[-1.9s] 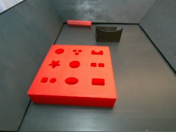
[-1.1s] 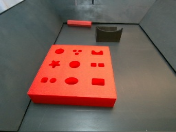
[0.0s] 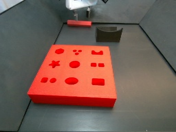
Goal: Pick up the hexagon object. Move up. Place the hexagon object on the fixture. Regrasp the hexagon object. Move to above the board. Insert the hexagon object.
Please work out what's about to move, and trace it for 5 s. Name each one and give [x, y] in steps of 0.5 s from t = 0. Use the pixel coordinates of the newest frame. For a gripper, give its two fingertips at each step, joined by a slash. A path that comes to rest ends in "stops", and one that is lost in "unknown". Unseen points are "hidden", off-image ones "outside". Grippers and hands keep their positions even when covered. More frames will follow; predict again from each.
red hexagonal peg: [79, 23] [79, 23] [79, 24] [79, 25] [78, 25] [78, 26] [79, 25] [78, 20] [78, 14] [78, 6] hidden
gripper: [88, 18]/[78, 21] [86, 22]/[77, 25] [85, 25]/[77, 28] [85, 27]/[77, 30] [83, 28]/[79, 30] [84, 28]/[80, 30] [84, 26]/[81, 28] [84, 22]/[81, 24] [85, 16]/[81, 17] [85, 9]/[81, 10] outside/[80, 0]

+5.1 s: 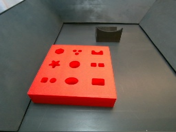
red hexagonal peg: hidden [88, 1] [100, 3] [106, 4] [109, 3] [111, 4] [111, 6] [110, 10] [110, 15] [110, 22] [109, 28]
gripper: outside [95, 3]/[89, 4] [106, 5]/[98, 6] [109, 6]/[100, 6] [116, 6]/[107, 6] [118, 6]/[109, 6] [118, 6]/[109, 5] [118, 6]/[109, 5] [115, 20]/[107, 19] [118, 28]/[103, 28] [122, 18]/[103, 18]

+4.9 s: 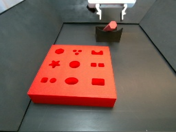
gripper: [122, 20]/[103, 21] [125, 5]/[104, 5] outside outside outside outside outside outside outside [124, 6]/[104, 5] [121, 20]/[103, 20]

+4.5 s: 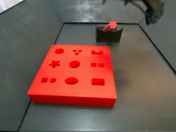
red hexagonal peg: [109, 28] [109, 26] [109, 24] [109, 17] [109, 5] [106, 0] [97, 1] [87, 2] [84, 4] [80, 5] [71, 9]
gripper: [124, 6]/[104, 5] [121, 20]/[103, 20] [115, 28]/[107, 28] [115, 17]/[107, 17] [117, 1]/[109, 1] outside outside outside outside outside outside

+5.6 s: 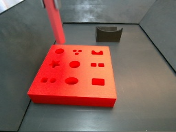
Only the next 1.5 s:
red hexagonal peg: [54, 19] [50, 27] [51, 29] [52, 31]
gripper: [60, 8]/[48, 7] [54, 19]/[45, 18] [56, 23]/[47, 21] [59, 22]/[50, 21]

